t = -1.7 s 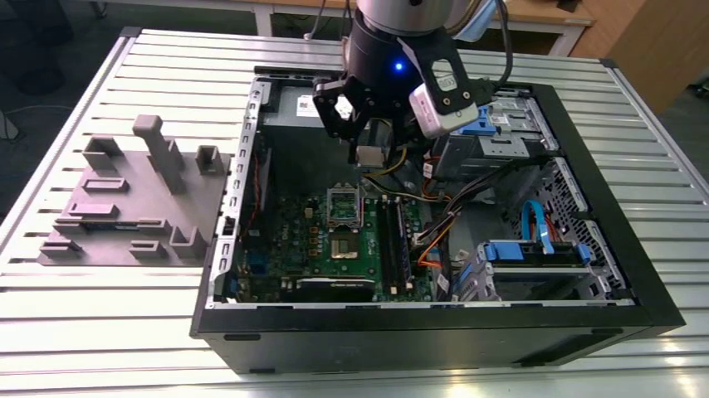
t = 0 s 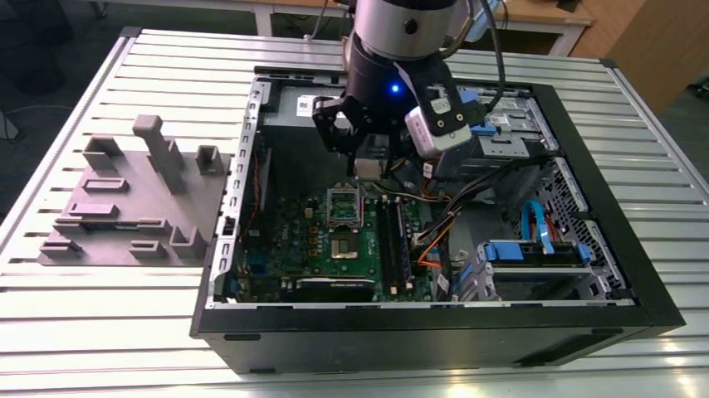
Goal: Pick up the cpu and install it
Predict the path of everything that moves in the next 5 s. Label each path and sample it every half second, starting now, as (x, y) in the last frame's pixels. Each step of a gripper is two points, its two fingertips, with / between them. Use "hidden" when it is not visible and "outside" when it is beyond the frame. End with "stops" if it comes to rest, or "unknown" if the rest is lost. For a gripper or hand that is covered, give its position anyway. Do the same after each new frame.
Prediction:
silver square CPU: (367, 168) (365, 175) (363, 182) (361, 188) (361, 188) (361, 188) (361, 189) (360, 192) (358, 195) (357, 199) (356, 201)
gripper: (385, 174)/(354, 173) (384, 182)/(354, 181) (381, 189)/(351, 188) (378, 194)/(349, 193) (378, 194)/(349, 193) (378, 194)/(349, 193) (378, 194)/(349, 193) (375, 196)/(346, 196) (374, 202)/(346, 202) stops

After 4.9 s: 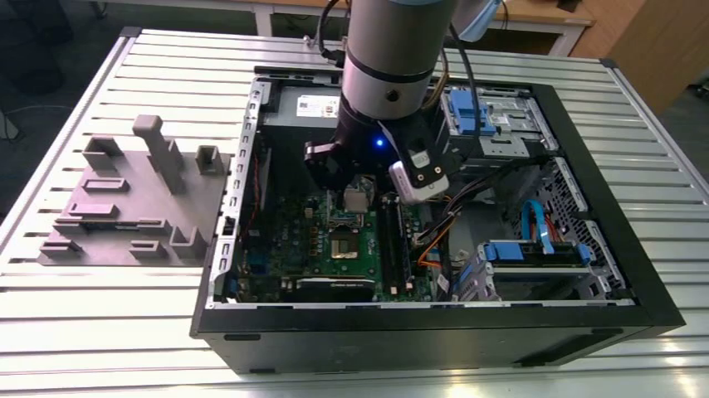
silver square CPU: (356, 201) (356, 201) (356, 201) (355, 202) (352, 205) (351, 209) (351, 215) (351, 220) (350, 225) (349, 229) (348, 234)
gripper: (373, 207)/(344, 207) (373, 207)/(344, 207) (373, 208)/(344, 207) (372, 208)/(344, 207) (369, 210)/(341, 210) (369, 215)/(341, 215) (368, 222)/(340, 221) (368, 226)/(340, 225) (367, 229)/(340, 229) (367, 235)/(340, 235) (365, 240)/(338, 240)

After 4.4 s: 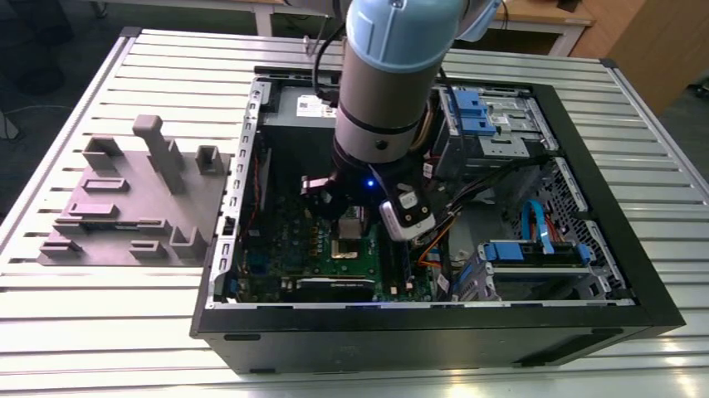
silver square CPU: (349, 228) (348, 233) (347, 237) (346, 239) (345, 242) stops
gripper: (367, 234)/(340, 234) (365, 239)/(339, 239) (364, 243)/(337, 243) (364, 245)/(337, 245) (362, 247)/(336, 247) (361, 248)/(335, 248) stops

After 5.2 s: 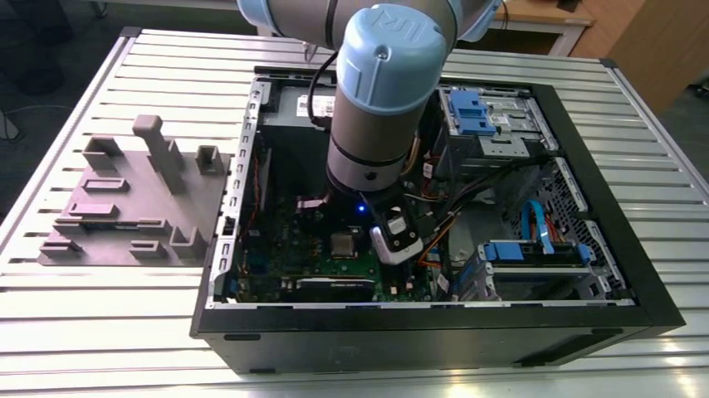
gripper: (365, 250)/(330, 249) (365, 249)/(330, 248) (364, 249)/(332, 248) (362, 249)/(336, 248) (362, 249)/(336, 248) (362, 249)/(336, 248) (364, 248)/(333, 248) (365, 247)/(333, 246) (361, 244)/(337, 244) (354, 242)/(343, 242) (349, 242)/(348, 242)

